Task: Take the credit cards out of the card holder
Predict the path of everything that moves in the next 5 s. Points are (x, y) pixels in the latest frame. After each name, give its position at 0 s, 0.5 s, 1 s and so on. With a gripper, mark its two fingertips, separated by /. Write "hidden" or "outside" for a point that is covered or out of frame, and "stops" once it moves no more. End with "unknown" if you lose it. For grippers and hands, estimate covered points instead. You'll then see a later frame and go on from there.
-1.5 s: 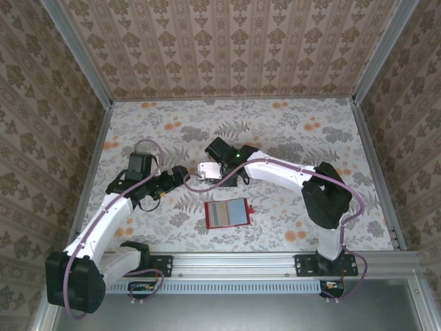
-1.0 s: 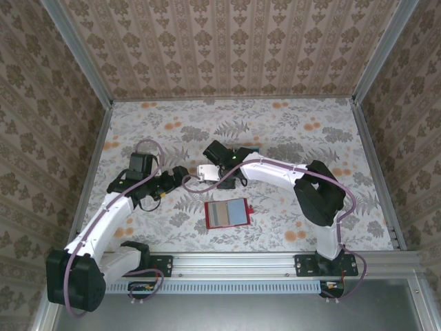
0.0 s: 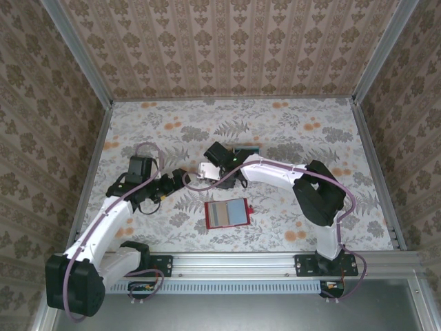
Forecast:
robot's left gripper: (170, 191)/(188, 180) (181, 194)/(192, 186) (199, 201)/(208, 197) (206, 209)/(214, 206) (208, 212)/(216, 209) (209, 213)/(217, 210) (213, 213)/(221, 210) (219, 206)/(228, 204) (231, 205)/(239, 204) (224, 201)/(228, 200) (212, 212)/(212, 212)
robot's right gripper: (222, 181)/(223, 173) (226, 174)/(229, 170) (240, 196)/(241, 196) (245, 212)/(245, 212) (242, 213)/(242, 213) (241, 213)/(241, 213) (241, 213)/(242, 213) (241, 213)/(242, 213) (249, 206)/(254, 206) (244, 208)/(247, 208) (227, 212)/(230, 212)

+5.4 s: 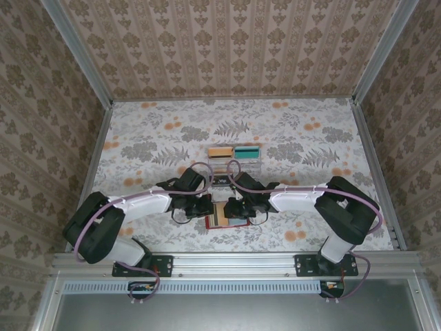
orange card with black stripe: (220, 214) (220, 214) (225, 213) (223, 213) (228, 210) (226, 194) (225, 178) (223, 164) (221, 160) (220, 155) (220, 154)
robot's left gripper: (212, 213)/(212, 213) (212, 212)/(212, 212) (212, 213)/(212, 213) (212, 213)/(212, 213) (212, 213)/(212, 213) (211, 211)/(211, 210) (191, 189)/(209, 183) (171, 185)/(188, 175) (167, 187)/(184, 175) stops
robot's right gripper: (226, 215)/(229, 215) (227, 215)/(227, 215) (231, 214)/(233, 214) (228, 214)/(230, 215) (235, 209)/(236, 209) (244, 203)/(244, 203) (240, 183)/(240, 182) (229, 166)/(229, 165) (223, 157)/(223, 156) (220, 152)/(220, 152) (223, 152)/(223, 151)

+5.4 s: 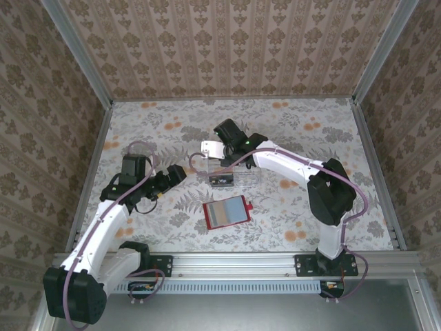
robot's left gripper: (167, 187)/(184, 175) (167, 189)/(184, 177) (167, 189)/(184, 177) (170, 191)/(186, 179) (194, 204)/(203, 200) (206, 216)/(210, 214) (207, 216)/(210, 214) (208, 216)/(212, 215) (212, 214)/(220, 211) (214, 211)/(232, 206) (222, 207)/(238, 203)
robot's right gripper: (223, 154)/(223, 150) (222, 153)/(224, 141) (223, 153)/(225, 141) (224, 148)/(230, 137) (239, 178)/(241, 176) (242, 210)/(246, 208) (239, 213)/(245, 211) (239, 213)/(244, 212) (239, 213)/(244, 212) (238, 213)/(243, 212) (243, 213)/(250, 211)

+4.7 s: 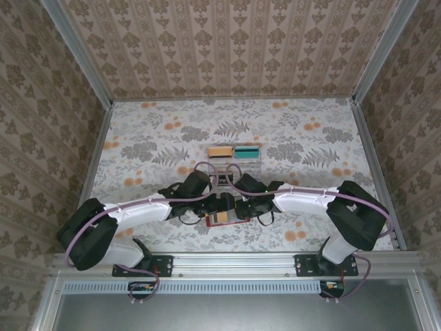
robot's left gripper: (216, 210)/(233, 205) (222, 207)/(236, 203) (207, 211)/(207, 211) (208, 216)/(208, 216) (208, 216)/(208, 216) (208, 214)/(208, 214) (215, 211)/(215, 211) stops
robot's right gripper: (239, 213)/(245, 212) (246, 207)/(254, 206) (234, 205)/(240, 204) (228, 213)/(232, 213) (229, 212)/(230, 212) (236, 209)/(236, 209) (231, 211)/(235, 211) (229, 212)/(232, 213) (233, 210)/(233, 210) (231, 209)/(234, 209) (229, 212)/(229, 212)

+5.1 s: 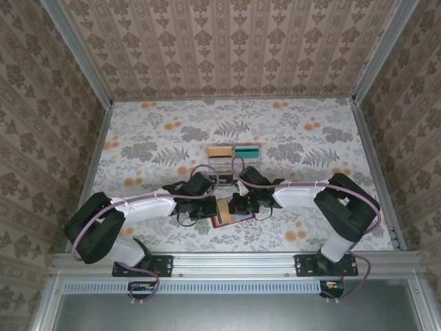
orange card with black stripe: (223, 211) (225, 210) (225, 210) (229, 208) (236, 205) (244, 199) (246, 186) (229, 162) (221, 156) hidden hidden
robot's left gripper: (214, 213)/(214, 213) (213, 214)/(213, 214) (213, 214)/(213, 214) (212, 216)/(212, 216) (211, 218)/(211, 218) (210, 219)/(210, 219) (200, 201)/(213, 200) (174, 186)/(194, 178) (166, 187)/(187, 178) stops
robot's right gripper: (229, 212)/(229, 212) (233, 209)/(234, 209) (230, 211)/(231, 211) (234, 206)/(235, 206) (243, 204)/(243, 204) (249, 201)/(250, 201) (252, 183)/(252, 183) (231, 161)/(231, 161) (225, 153)/(225, 153) stops

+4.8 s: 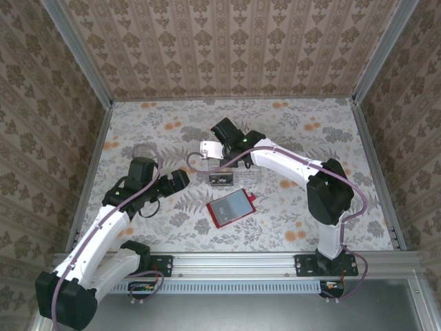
red card holder: (232, 208) (232, 208) (232, 208) (232, 208) (232, 208) (231, 208) (226, 212) (222, 218) (225, 217) (228, 215) (227, 214)
robot's left gripper: (165, 189)/(185, 179) (164, 191)/(184, 181) (165, 191)/(185, 181) (168, 191)/(188, 181) (183, 199)/(202, 190) (191, 204)/(210, 198) (193, 206)/(210, 200) (201, 210)/(206, 208) (203, 223)/(206, 222) (208, 218)/(210, 218) (206, 214)/(210, 214)
robot's right gripper: (223, 154)/(223, 153) (223, 156)/(223, 149) (223, 149)/(224, 141) (227, 149)/(230, 140) (242, 171)/(247, 167) (247, 200)/(253, 197) (240, 213)/(247, 211) (237, 211)/(245, 208) (225, 214)/(232, 213) (226, 213)/(233, 211) (239, 210)/(246, 209)

